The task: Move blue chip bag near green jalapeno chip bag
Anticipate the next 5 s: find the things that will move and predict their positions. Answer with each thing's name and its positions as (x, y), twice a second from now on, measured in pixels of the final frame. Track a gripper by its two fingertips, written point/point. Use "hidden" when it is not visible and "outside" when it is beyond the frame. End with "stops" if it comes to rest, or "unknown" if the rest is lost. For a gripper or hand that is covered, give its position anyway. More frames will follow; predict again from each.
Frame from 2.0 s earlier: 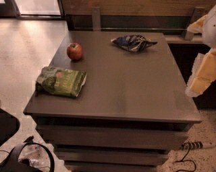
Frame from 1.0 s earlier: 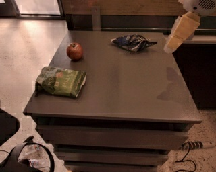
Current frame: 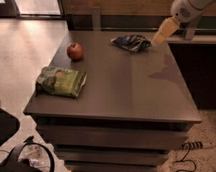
blue chip bag: (134, 43) (134, 43) (134, 43) (134, 43) (134, 43) (134, 43) (134, 43) (130, 41) (128, 40) (127, 39) (126, 39)
robot gripper: (153, 44)/(172, 11) (148, 46)/(167, 16) (142, 46)/(161, 19) (137, 49)/(157, 24) (134, 51)/(153, 27) (131, 52)/(150, 30) (126, 53)/(144, 33) (124, 50)/(137, 34) (124, 49)/(133, 35) (124, 47)/(129, 36) (124, 47)/(128, 37)

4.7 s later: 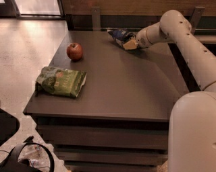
blue chip bag: (126, 39) (126, 39) (126, 39) (127, 37) (128, 33) (130, 29) (130, 31) (129, 41) (121, 51) (107, 61) (103, 63)
robot gripper: (124, 47)/(128, 37) (124, 47)/(128, 37) (124, 47)/(128, 37) (125, 45)/(129, 35) (127, 40)/(131, 30) (129, 37)/(133, 27) (130, 39)/(134, 29) (129, 49)/(133, 37) (123, 62)/(127, 48) (110, 71)/(115, 57) (106, 74)/(112, 59)

